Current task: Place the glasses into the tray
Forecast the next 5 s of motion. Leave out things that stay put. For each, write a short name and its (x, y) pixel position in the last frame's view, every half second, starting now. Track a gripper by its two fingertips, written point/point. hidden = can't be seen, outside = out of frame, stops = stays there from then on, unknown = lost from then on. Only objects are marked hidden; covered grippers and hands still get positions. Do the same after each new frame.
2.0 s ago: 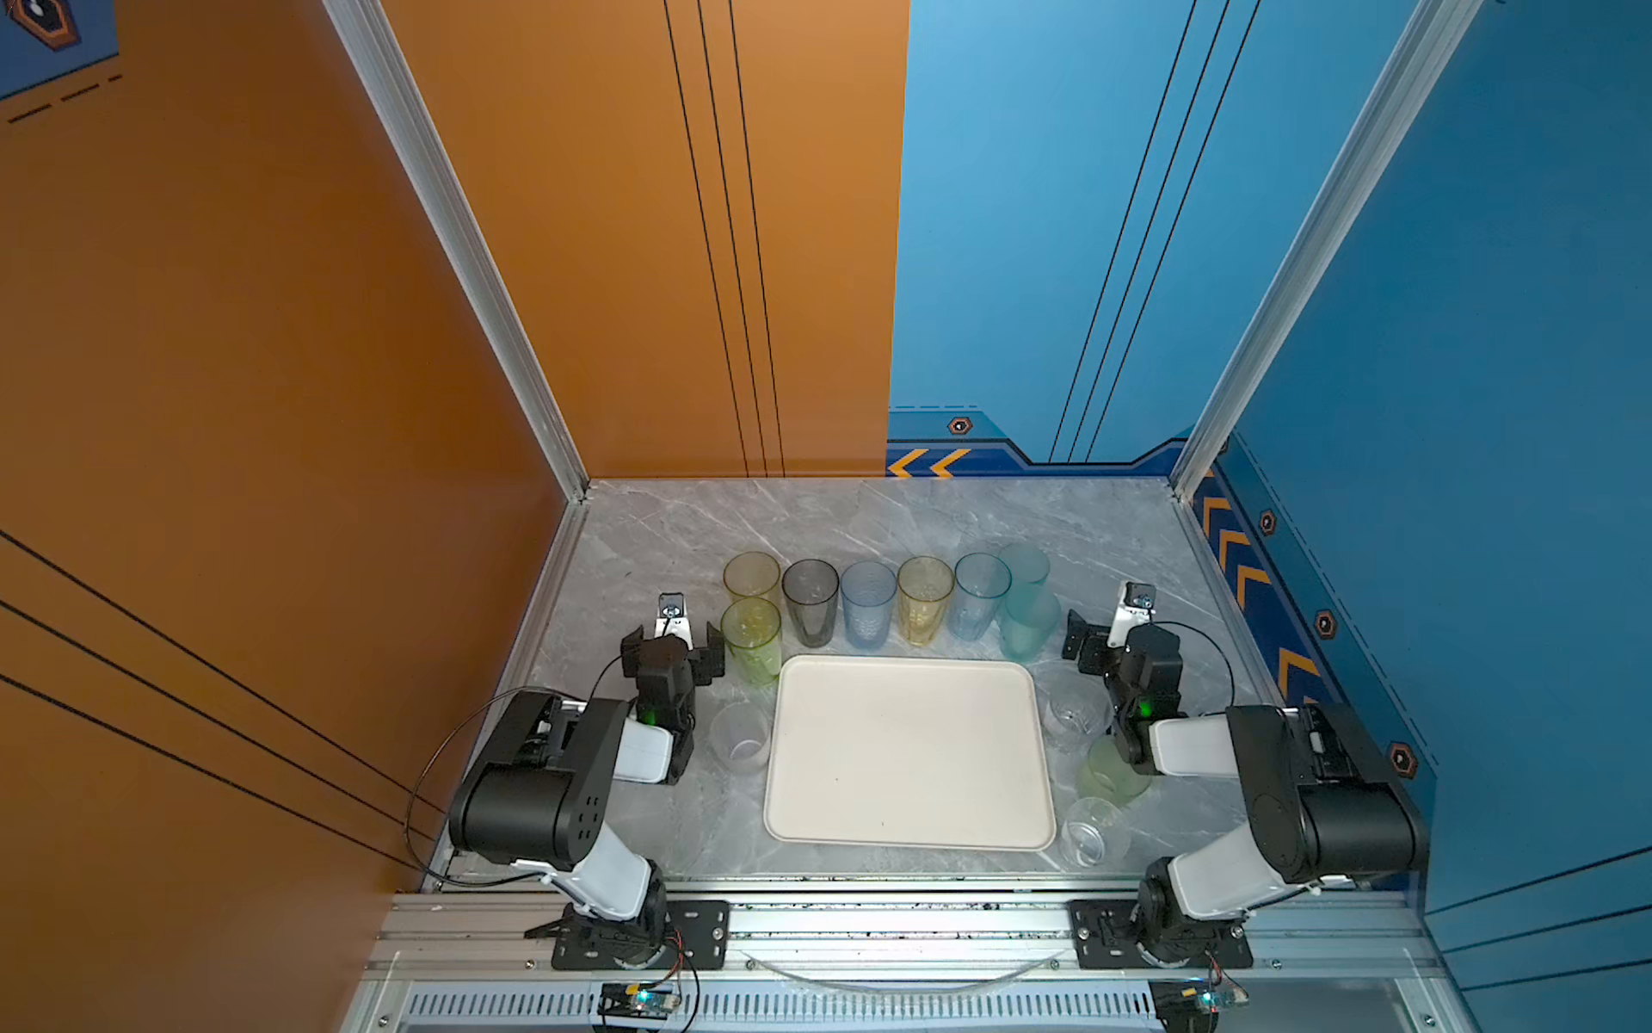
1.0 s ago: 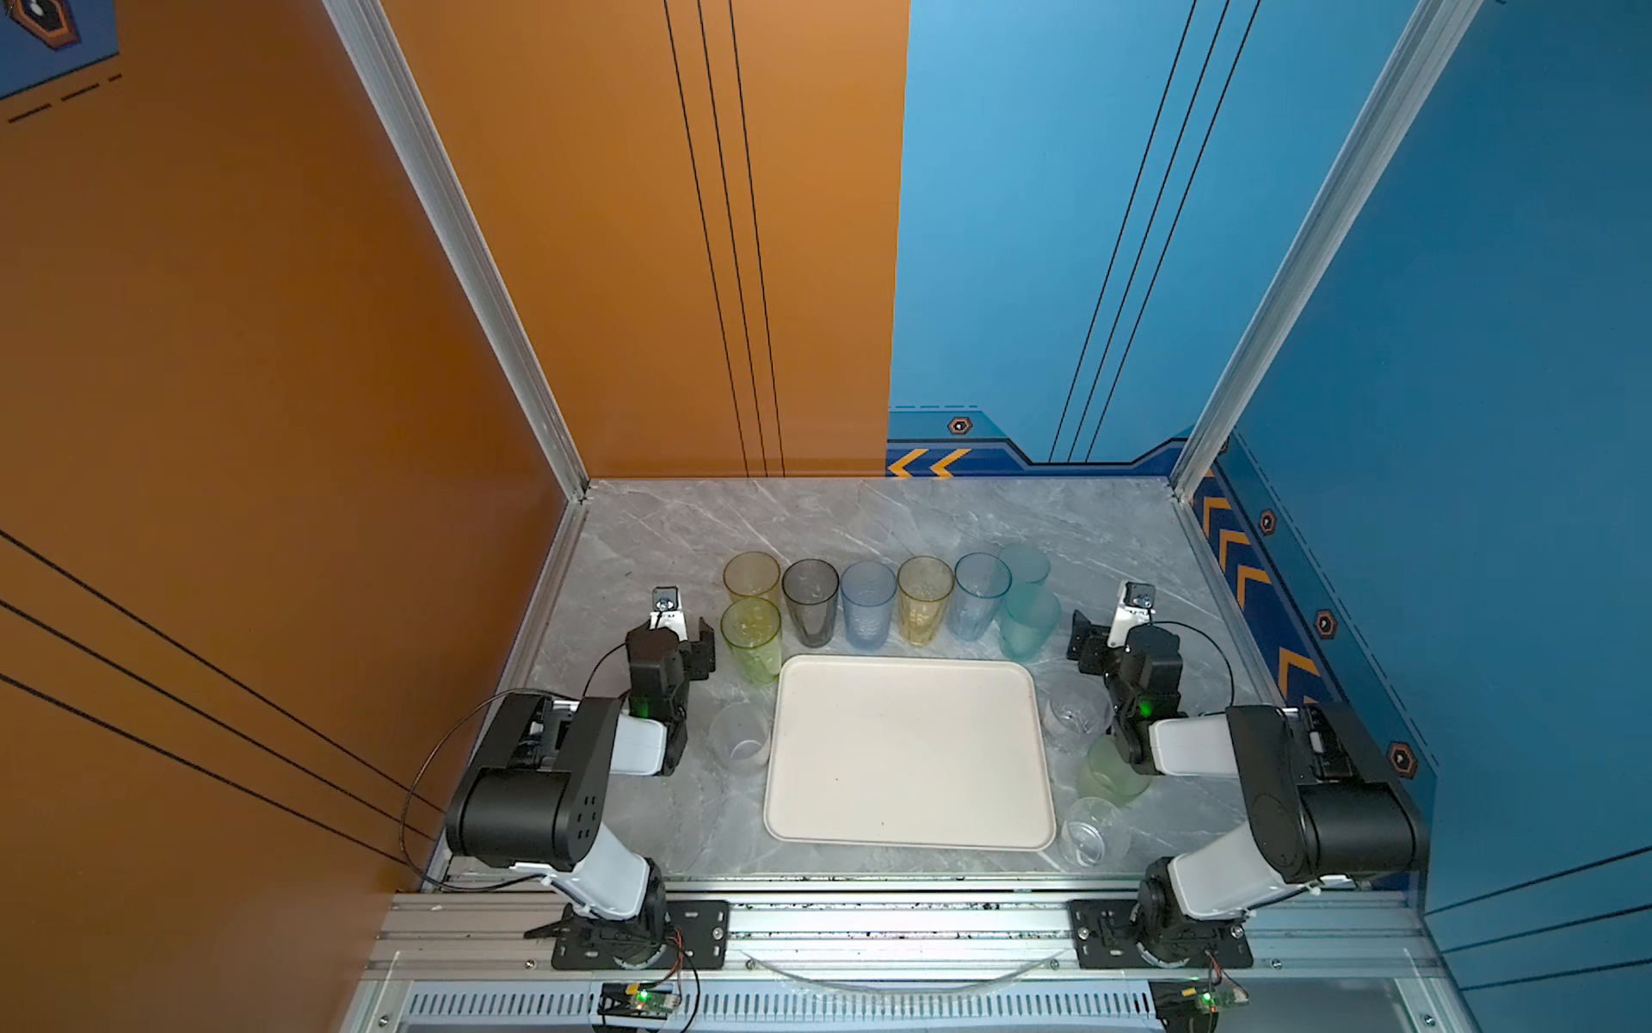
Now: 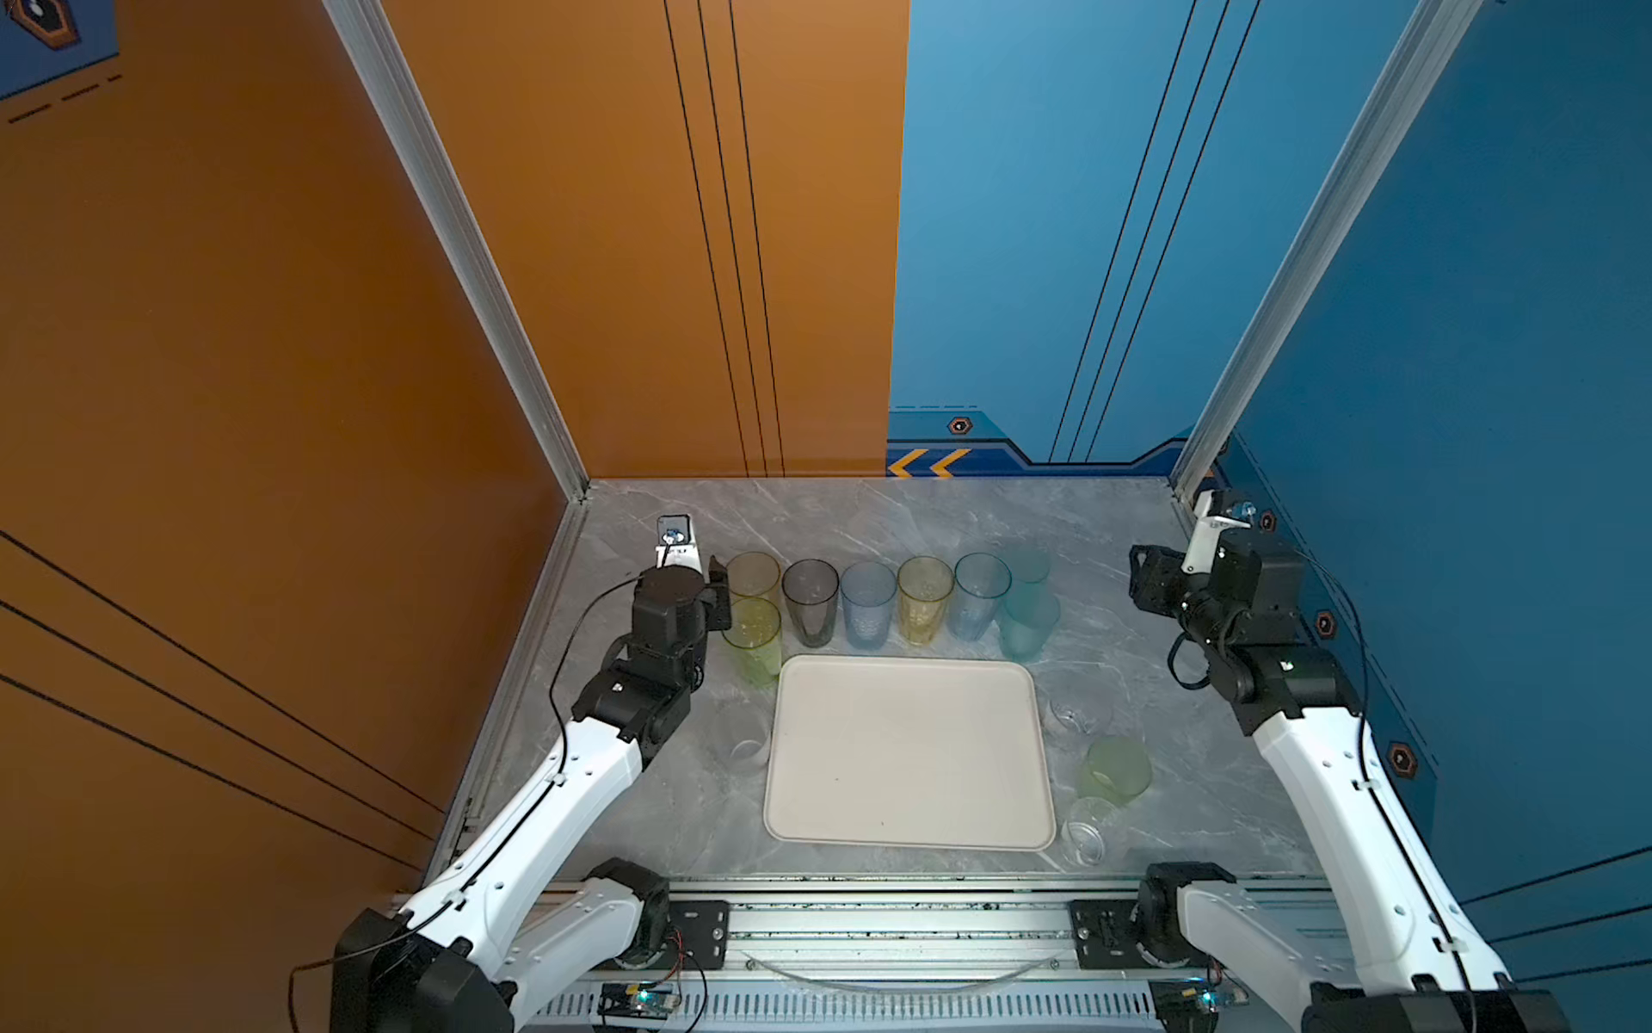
teal glass: (1020, 576) (1020, 576) (1020, 576) (1020, 576) (1020, 576) (1020, 576) (1032, 563) (1033, 531) (901, 608) (828, 677) (810, 673)
robot's left gripper: (673, 563)/(713, 561) (691, 584)/(723, 583) (685, 587)/(717, 585) stops
robot's right gripper: (1136, 552)/(1175, 561) (1078, 567)/(1089, 570) (1048, 551)/(1060, 554) (1044, 557)/(1055, 560) (1040, 566)/(1049, 568) (1043, 564)/(1047, 565) (1058, 562)/(1059, 563) (1104, 501)/(1105, 501) (915, 592)/(916, 591) (850, 659)/(851, 658) (829, 644)/(830, 643)

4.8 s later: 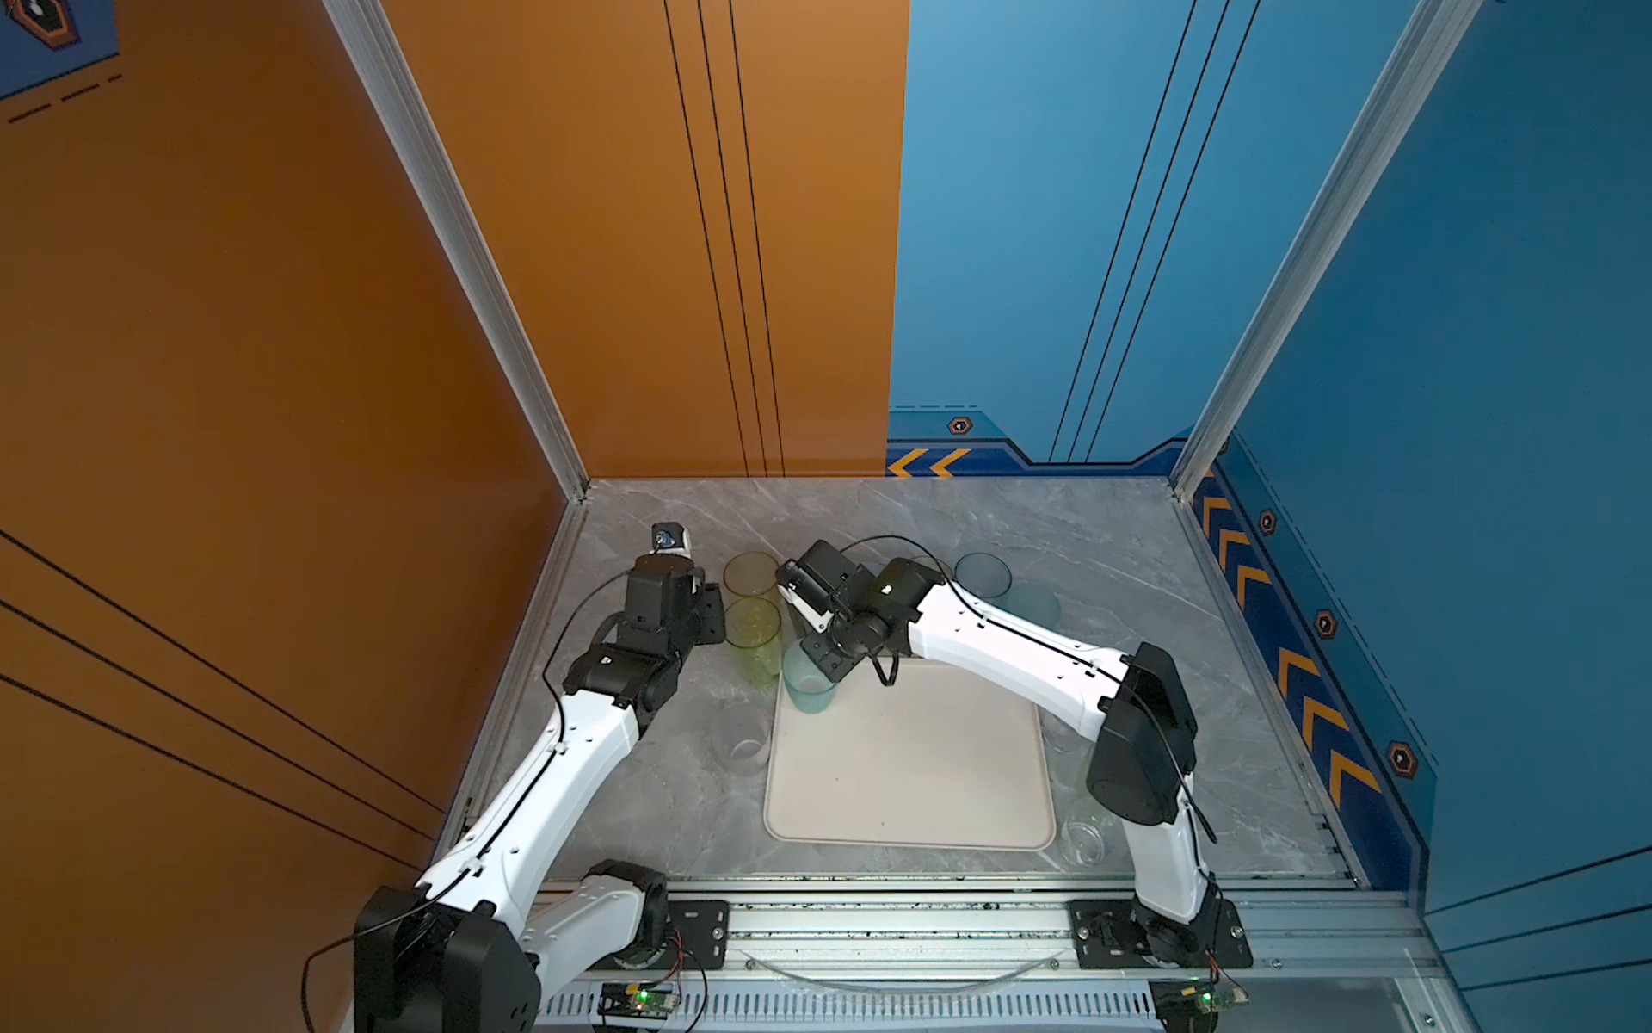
robot's right gripper: (831, 646)/(832, 645) (830, 640)/(831, 640) (828, 634)/(828, 633) (824, 640)/(832, 633) (821, 642)/(834, 630) (829, 628)/(846, 614) (943, 590)/(965, 581) (1066, 592)/(1085, 593) (1063, 600)/(1076, 602) (1059, 608)/(1070, 610) (1056, 614)/(1061, 615)

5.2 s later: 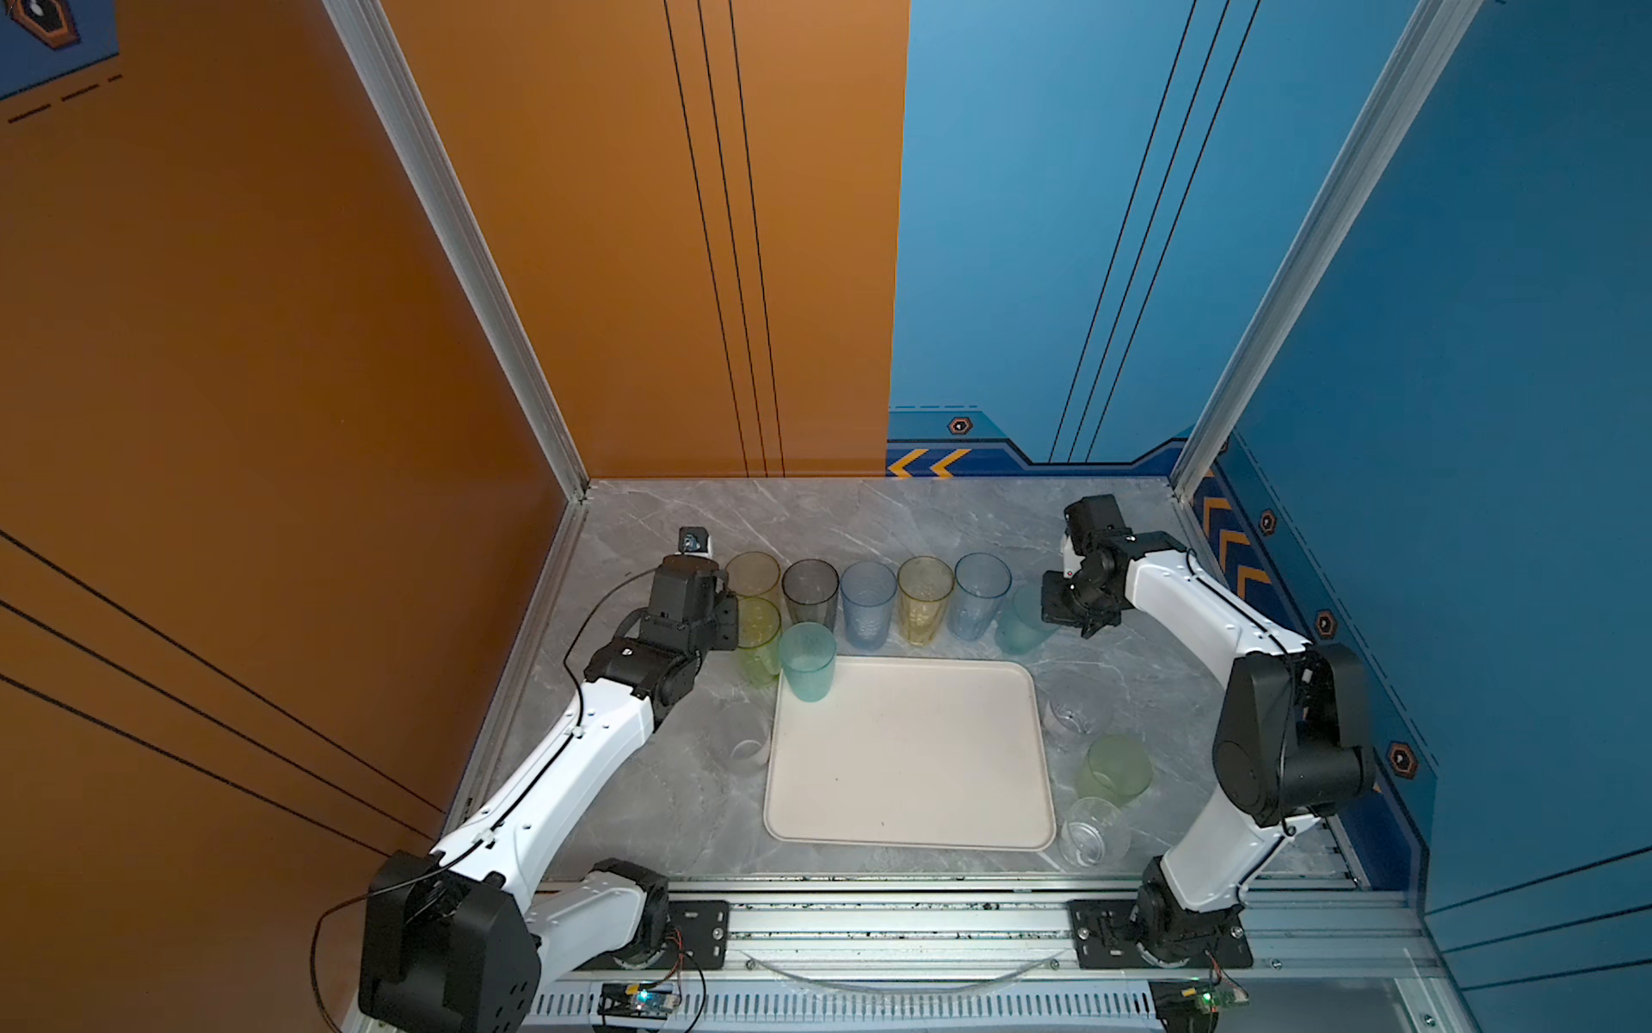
teal glass: (1022, 617) (1019, 601) (981, 602) (905, 648) (871, 656) stops
robot's right gripper: (1057, 615)/(1059, 616) (1091, 590)/(1091, 591) (1019, 592)/(1019, 592) (929, 632)/(930, 631) (895, 634)/(895, 633) (887, 634)/(888, 634) (887, 641)/(888, 640) (884, 641)/(888, 638) (881, 644)/(892, 635) (883, 630)/(899, 618) (923, 633)/(942, 621)

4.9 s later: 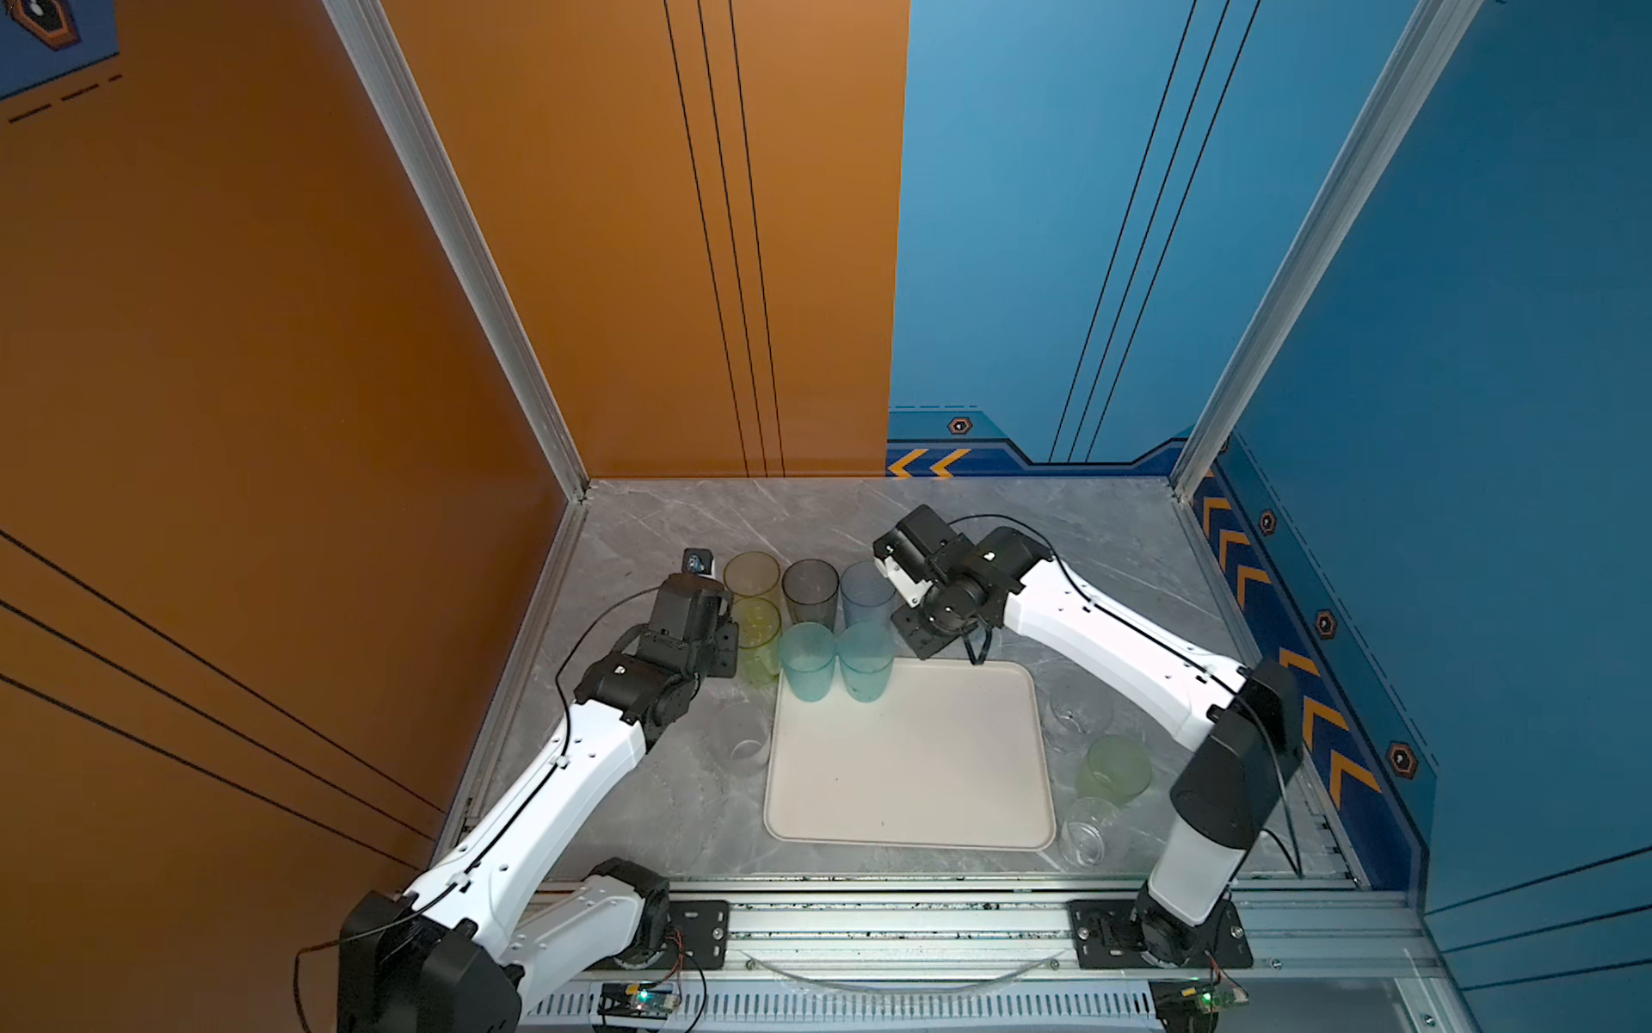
frosted colourless glass: (741, 739) (741, 739) (741, 739) (741, 739) (741, 739) (741, 739) (741, 738) (743, 737) (746, 732) (806, 726) (927, 701)
robot's left gripper: (696, 626)/(722, 628) (723, 643)/(746, 646) (852, 649)/(870, 659) (728, 695)/(745, 696) (697, 726)/(712, 723) (705, 738)/(720, 734) (709, 734)/(720, 731) (715, 733)/(717, 733) (717, 732)/(719, 732) (770, 710)/(771, 710) (917, 674)/(918, 675)
robot's right gripper: (912, 636)/(930, 623) (1061, 648)/(1083, 645) (1102, 648)/(1127, 652) (1041, 626)/(1063, 628) (999, 619)/(1020, 617) (993, 621)/(1014, 619) (993, 622)/(1014, 620) (993, 622)/(1014, 620) (994, 623)/(1015, 621) (1021, 611)/(1043, 611) (1029, 614)/(1051, 614)

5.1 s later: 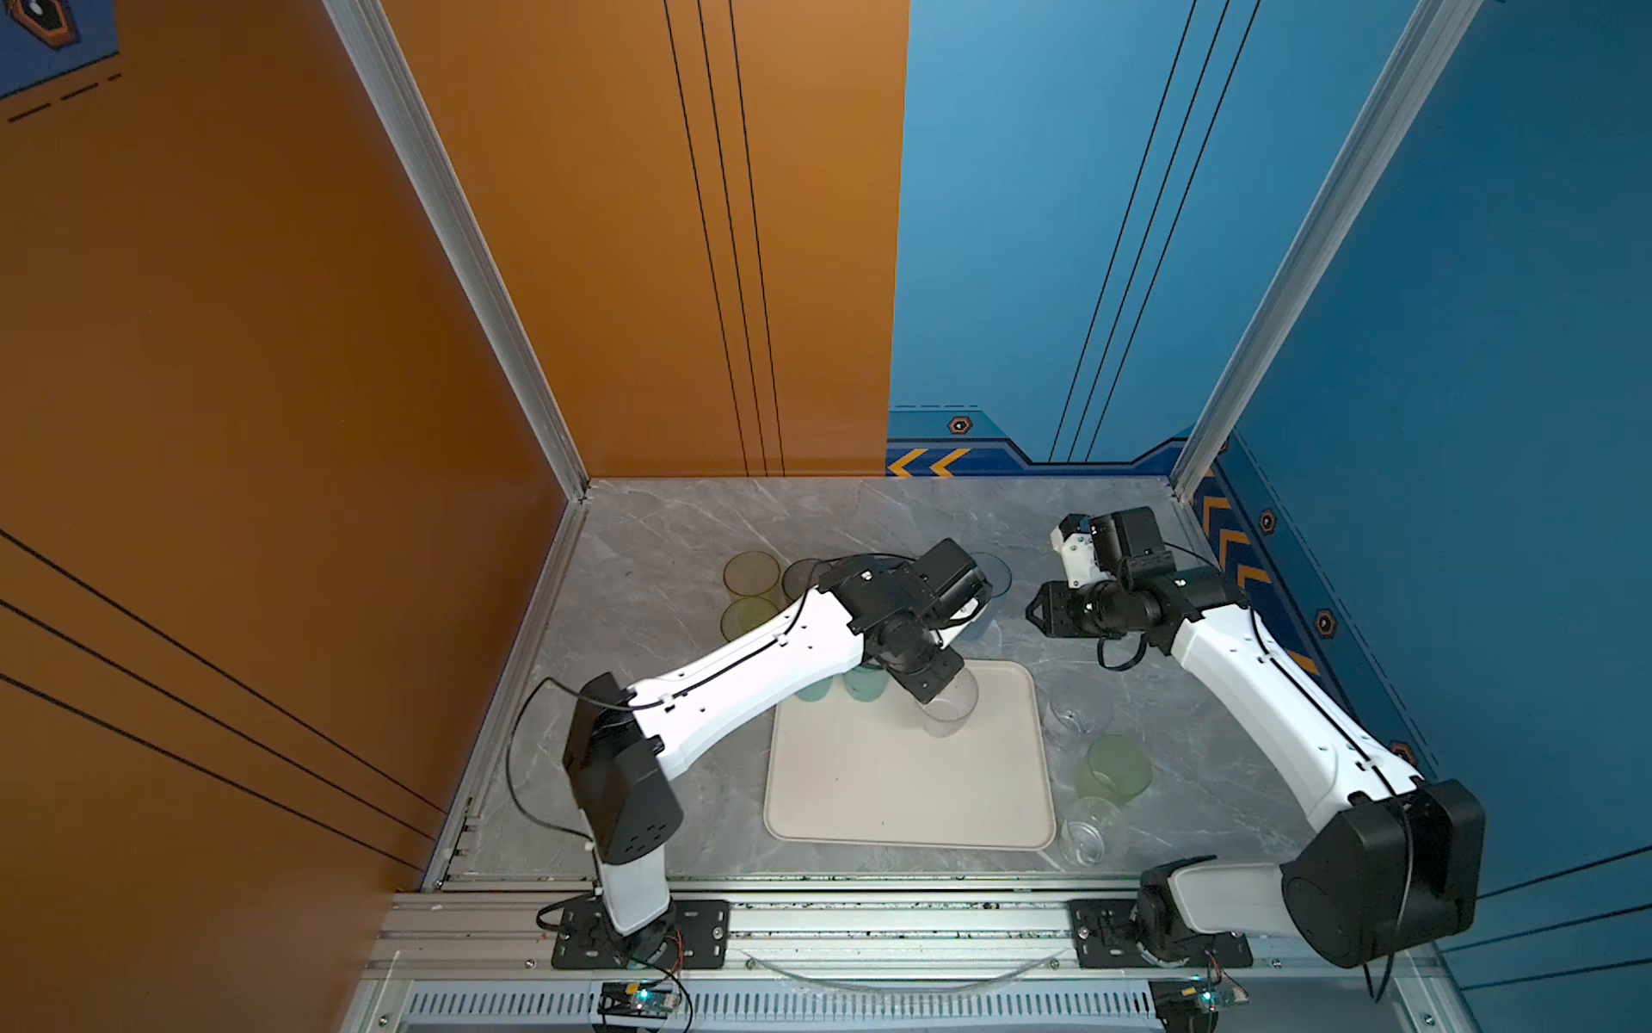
frosted colourless glass: (945, 697) (932, 671) stops
robot's left gripper: (926, 671)/(927, 672) (917, 651)/(918, 652) (925, 648)/(926, 648) (922, 640)/(923, 641) (918, 639)/(919, 639) (916, 644)/(918, 645) (915, 642)/(919, 645) (908, 637)/(916, 645) (914, 617)/(923, 625) (876, 599)/(886, 606) (819, 588)/(830, 592)
robot's right gripper: (1031, 614)/(1053, 614) (1037, 617)/(1060, 617) (1035, 616)/(1058, 616) (1035, 616)/(1059, 616) (1031, 619)/(1054, 619) (1030, 620)/(1052, 620) (1031, 619)/(1054, 619) (1035, 624)/(1058, 624) (1049, 637)/(1074, 636) (1103, 655)/(1125, 657) (1113, 685)/(1132, 688)

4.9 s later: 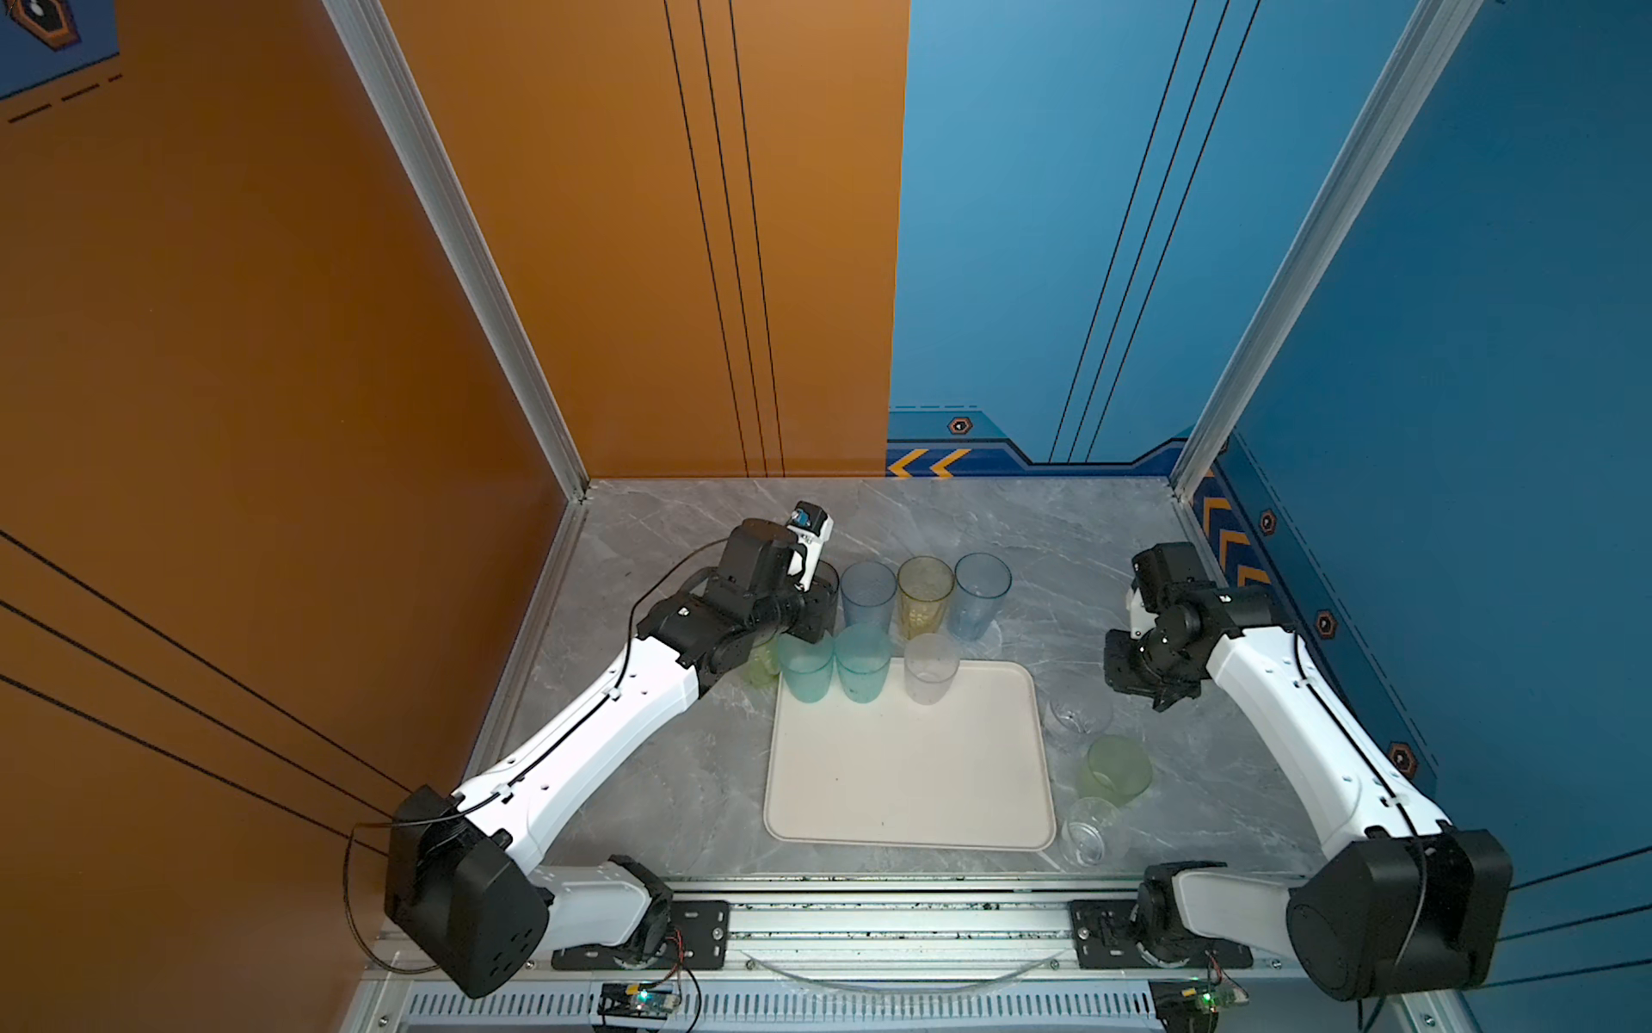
clear faceted glass: (1074, 710) (1074, 710) (1074, 710) (1074, 710) (1066, 708) (1063, 687) (1026, 653) (997, 672) (987, 673) stops
robot's right gripper: (1113, 681)/(1132, 685) (1102, 695)/(1120, 699) (1102, 695)/(1120, 699) (1098, 707)/(1109, 709) (1101, 708)/(1103, 708) (1106, 689)/(1106, 689) (1058, 648)/(1059, 648) (1028, 667)/(1028, 667) (1020, 666)/(1021, 665) (1009, 667)/(1010, 667) (1006, 664)/(1006, 664)

